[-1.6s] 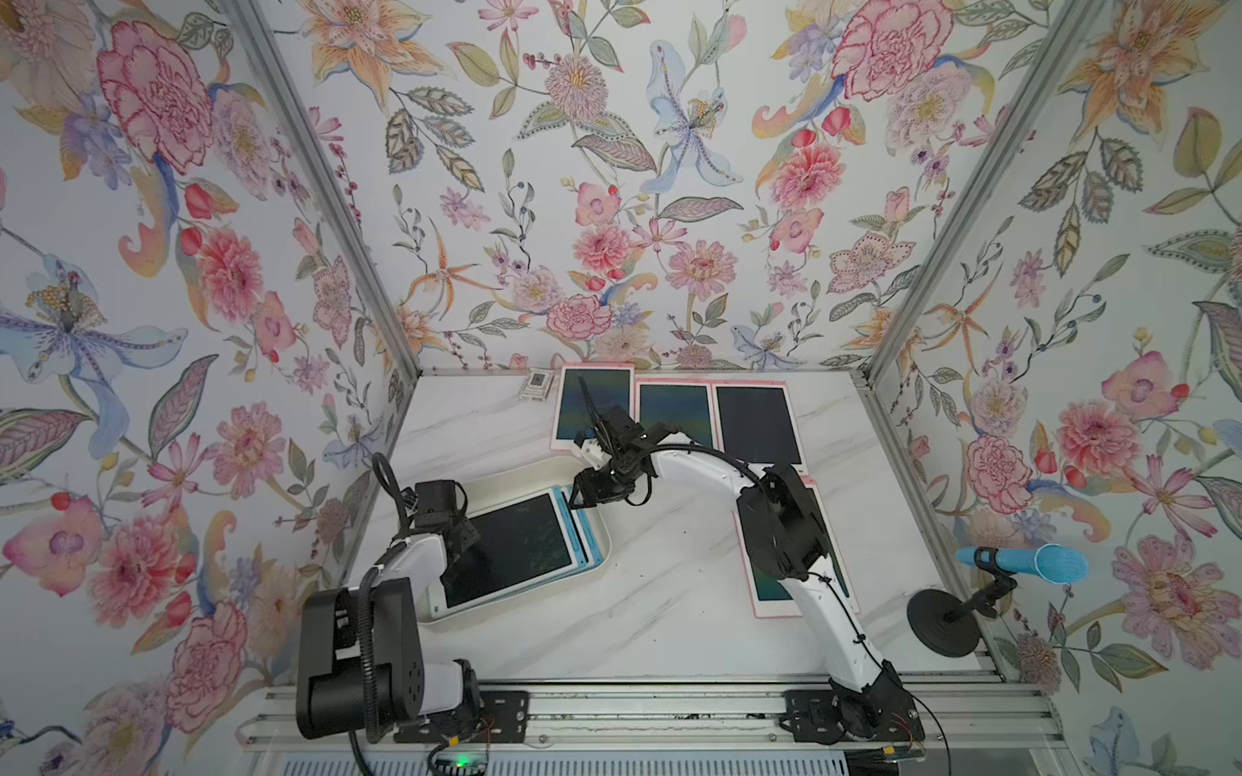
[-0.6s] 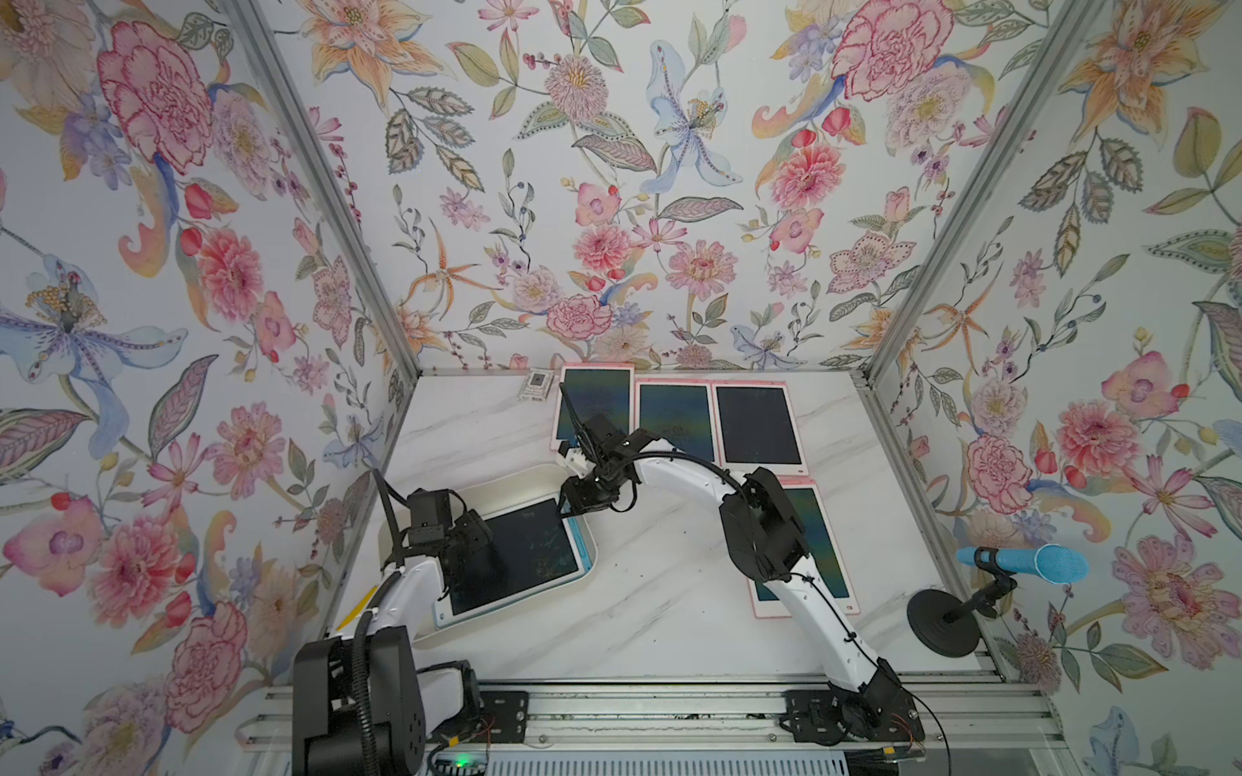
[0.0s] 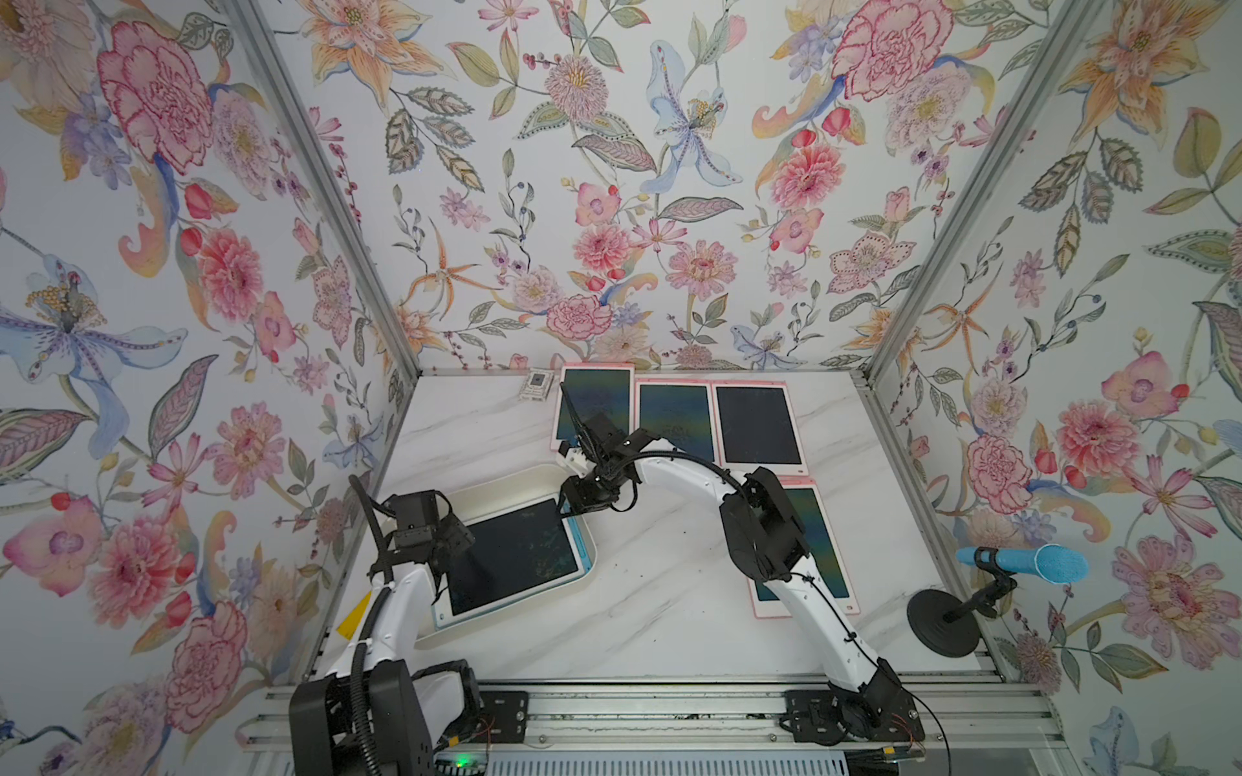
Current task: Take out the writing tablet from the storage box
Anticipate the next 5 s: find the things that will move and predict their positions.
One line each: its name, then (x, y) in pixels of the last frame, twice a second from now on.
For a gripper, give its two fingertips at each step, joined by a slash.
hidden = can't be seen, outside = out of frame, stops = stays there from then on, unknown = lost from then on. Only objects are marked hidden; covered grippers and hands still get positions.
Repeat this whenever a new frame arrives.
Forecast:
blue and white writing tablet: (508, 555) (507, 556) (506, 556) (505, 557) (505, 557) (505, 557) (508, 554) (517, 546) (520, 540) stops
robot's left gripper: (425, 559)/(457, 532) (424, 566)/(456, 539) (424, 569)/(456, 541) (420, 571)/(451, 543) (422, 573)/(453, 546) (424, 571)/(453, 546) (430, 564)/(456, 544) (444, 555)/(465, 538) (448, 556)/(466, 538) (445, 548)/(462, 530) (443, 535)/(460, 519)

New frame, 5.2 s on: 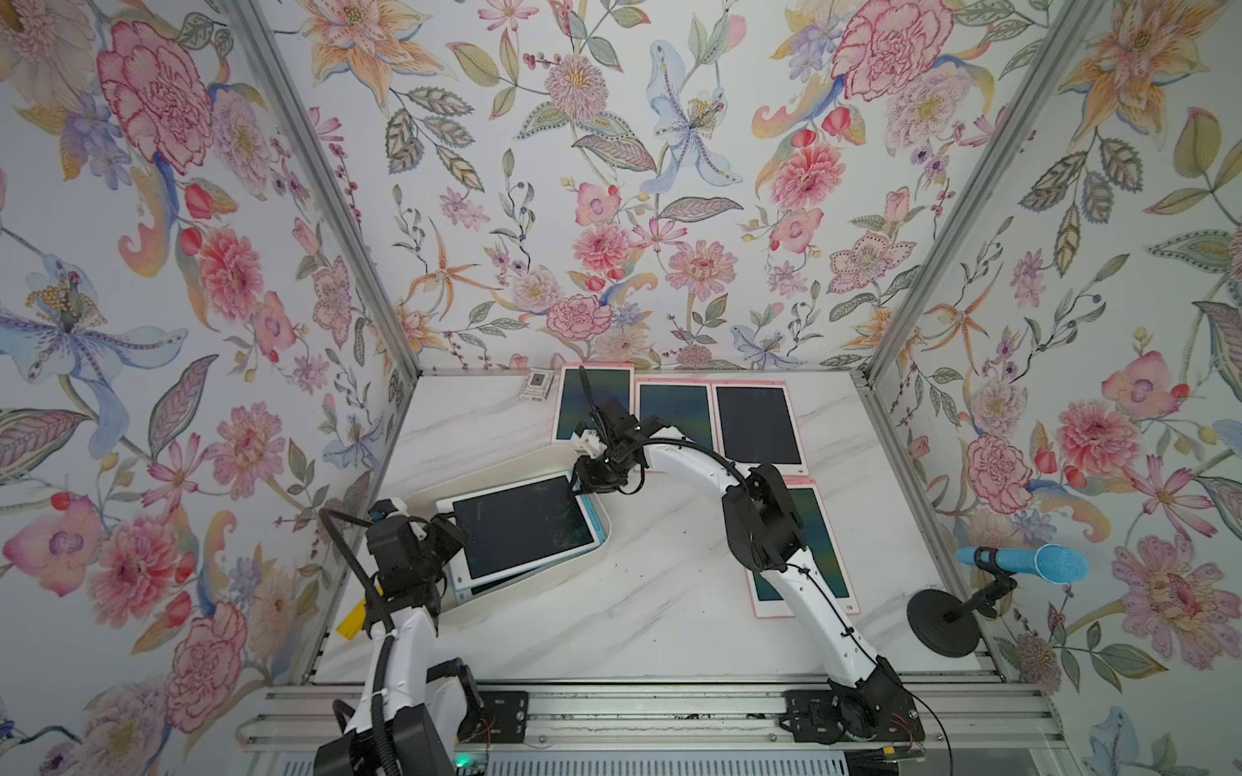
blue and white writing tablet: (520, 530) (520, 514) (519, 513) (522, 512) (528, 506) (522, 508) (507, 483) (512, 468) (532, 458) stops
robot's left gripper: (444, 530)/(460, 514) (444, 505)/(459, 490) (452, 497)/(465, 485) (460, 505)/(465, 500) (468, 491)/(469, 490) (460, 494)/(461, 493) (441, 469)/(442, 468) (421, 451)/(421, 450) (464, 461)/(464, 460) stops
robot's right gripper: (566, 494)/(579, 493) (566, 491)/(579, 491) (564, 489)/(576, 491) (565, 487)/(579, 489) (566, 484)/(584, 487) (581, 427)/(598, 430) (596, 451)/(613, 455) (604, 464)/(617, 468) (582, 487)/(589, 494) (574, 483)/(579, 490) (564, 473)/(568, 481)

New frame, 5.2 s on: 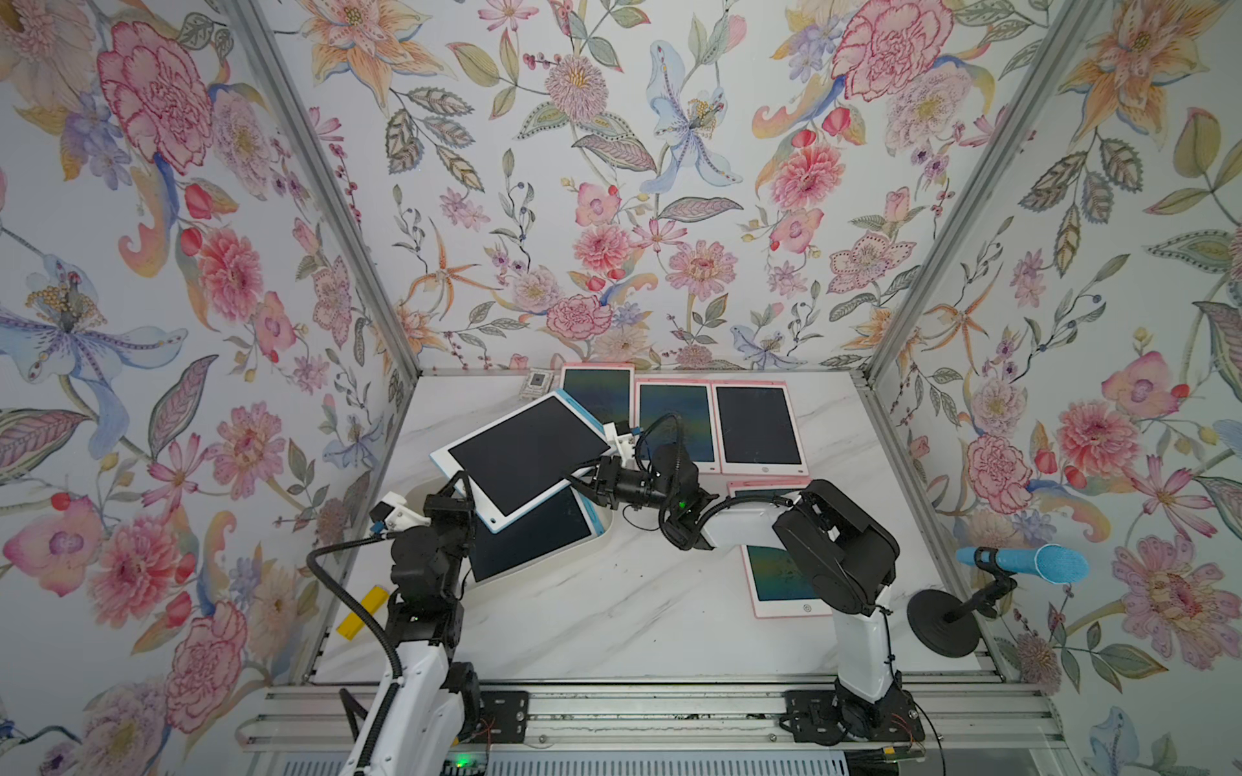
blue and white writing tablet: (526, 458) (526, 458) (531, 458) (564, 452) (632, 468) (676, 505) (692, 530) (699, 533) (702, 532) (696, 534) (686, 539)
blue and white writing tablet: (524, 532) (524, 532) (526, 530) (527, 528) (524, 528) (522, 528) (522, 528) (522, 528) (518, 526) (490, 511) (474, 500)
cream storage box: (505, 522) (505, 522) (506, 522) (508, 520) (505, 520) (503, 520) (503, 520) (503, 520) (498, 518) (470, 504) (453, 494)
robot's left gripper: (464, 474)/(464, 473) (466, 479)/(466, 478) (477, 501)/(475, 489) (473, 508)/(472, 493) (497, 471)/(505, 457) (597, 458)/(610, 452) (649, 489)/(660, 487) (636, 523)/(649, 523) (633, 526)/(645, 526) (601, 498)/(613, 496) (587, 485)/(600, 482)
robot's right gripper: (561, 471)/(564, 477) (555, 467)/(557, 470) (557, 455)/(558, 456) (586, 448)/(588, 449) (668, 460)/(669, 461) (710, 523)/(711, 524) (721, 531)/(722, 532) (729, 527)/(730, 529) (731, 526)/(732, 527) (727, 527)/(729, 528) (707, 534)/(708, 535)

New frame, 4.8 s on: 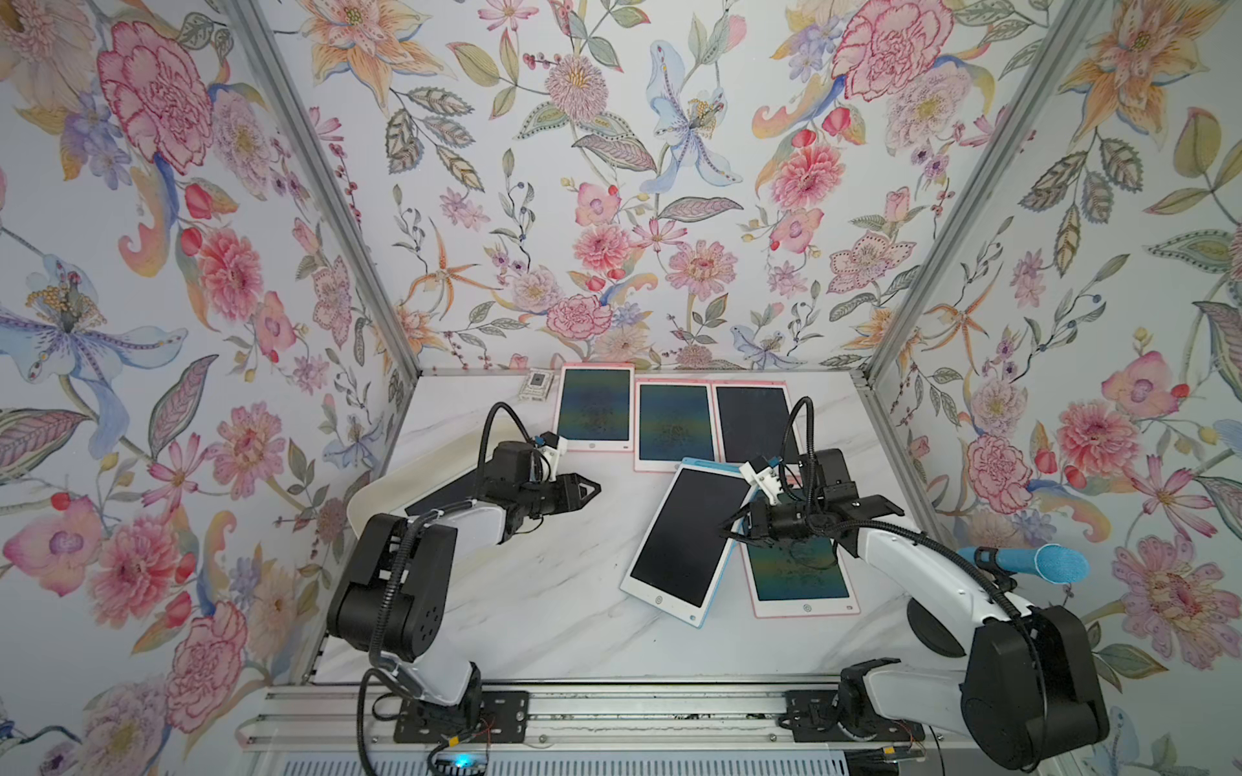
blue and white writing tablet: (689, 537) (681, 542) (673, 546) (668, 549) (666, 548) (666, 547) (666, 547) (668, 547) (664, 549) (672, 550) (679, 551)
robot's left gripper: (586, 491)/(598, 488) (605, 494)/(621, 492) (620, 506)/(636, 506) (607, 496)/(624, 496) (600, 472)/(618, 473) (619, 506)/(639, 508) (618, 520)/(639, 521) (622, 522)/(642, 523) (623, 526)/(642, 527) (625, 536)/(644, 536) (629, 537)/(648, 536)
robot's right gripper: (716, 530)/(717, 531) (702, 538)/(703, 539) stops

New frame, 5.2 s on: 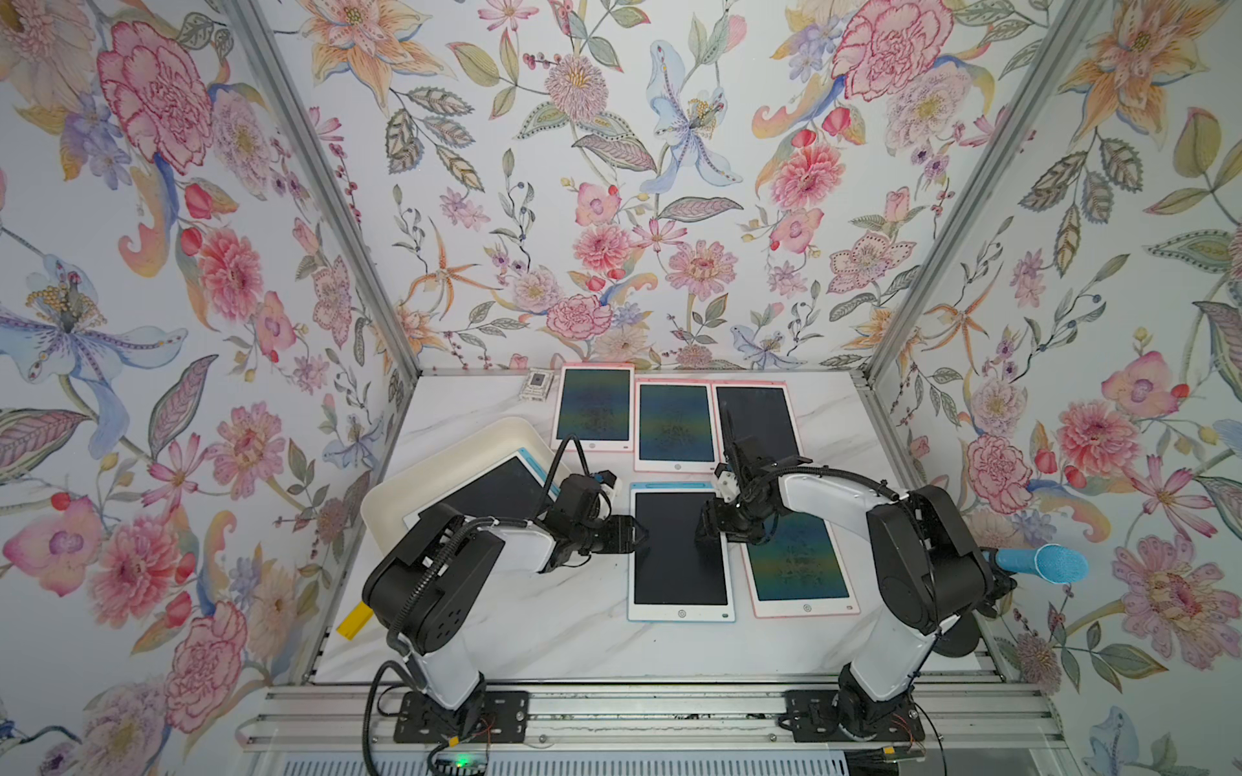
blue and white writing tablet: (481, 508) (481, 508) (481, 508) (487, 511) (489, 512) (489, 512) (489, 512) (494, 507) (503, 499) (512, 490) (510, 487)
cream storage box: (464, 501) (464, 501) (464, 501) (468, 502) (470, 502) (470, 502) (470, 502) (475, 500) (486, 494) (497, 487) (496, 486)
robot's left gripper: (630, 537)/(649, 536) (626, 539)/(646, 538) (594, 490)/(619, 489) (458, 500)/(487, 484) (411, 536)/(442, 508) (400, 545)/(434, 515) (410, 552)/(443, 523) (422, 529)/(452, 502) (444, 519)/(470, 495) (446, 509)/(470, 487) (446, 500)/(466, 482)
robot's right gripper: (698, 537)/(724, 540) (702, 537)/(731, 539) (675, 479)/(705, 477) (565, 468)/(591, 457) (558, 459)/(585, 446) (566, 457)/(593, 446) (552, 465)/(577, 455) (540, 482)/(563, 473) (553, 471)/(576, 463) stops

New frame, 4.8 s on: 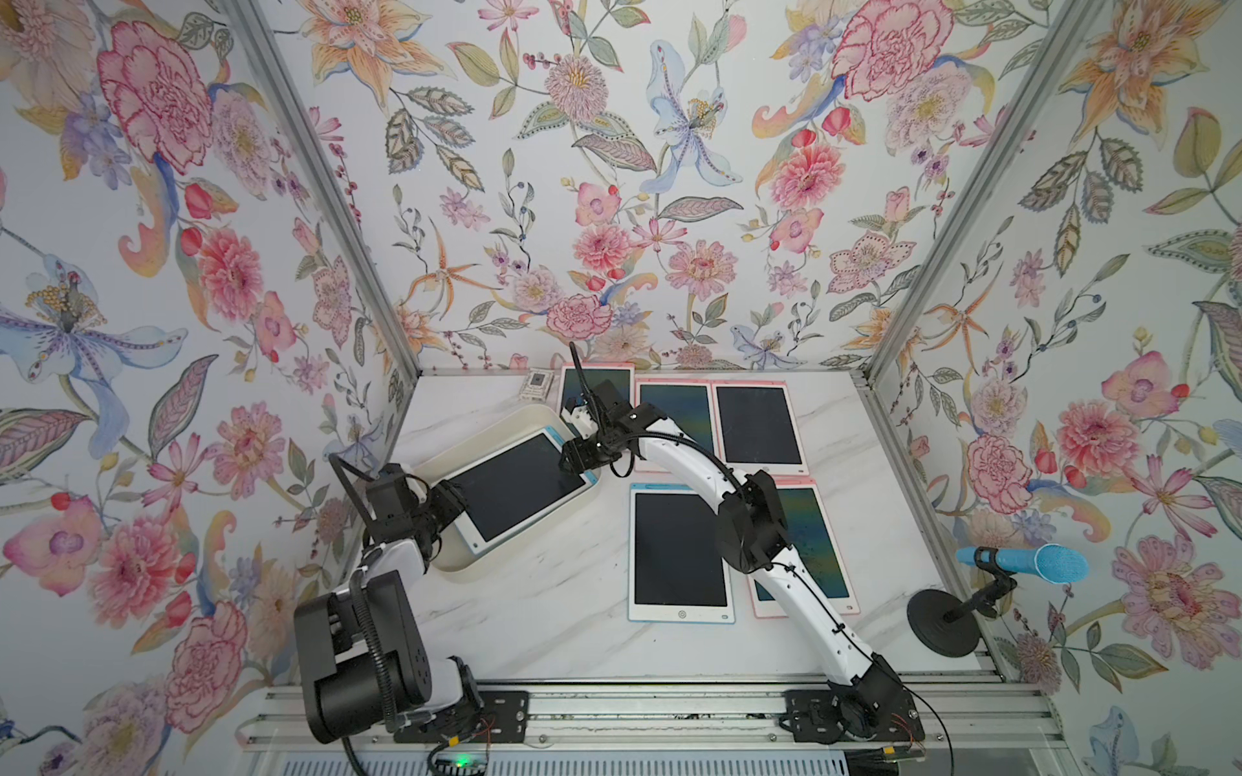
blue and white writing tablet: (510, 489) (510, 482) (506, 477) (491, 477) (476, 477) (464, 468) (455, 449) (446, 429) (497, 437) (542, 448) (543, 447)
cream storage box: (497, 487) (496, 484) (491, 482) (477, 486) (463, 491) (452, 495) (443, 501) (434, 506) (425, 503) stops
robot's left gripper: (446, 504)/(466, 486) (448, 493)/(464, 477) (447, 480)/(459, 468) (469, 493)/(476, 485) (462, 481)/(463, 480) (421, 482)/(422, 481) (402, 473)/(402, 472) (396, 456)/(397, 455) (491, 456)/(492, 455) (515, 464)/(515, 463) (515, 464)/(515, 463)
robot's right gripper: (558, 469)/(580, 462) (561, 468)/(582, 461) (562, 468)/(582, 461) (556, 471)/(576, 464) (545, 476)/(567, 468) (519, 478)/(540, 475) (518, 466)/(540, 464) (559, 432)/(581, 430) (600, 471)/(617, 476) (604, 462)/(616, 472) (594, 466)/(603, 476)

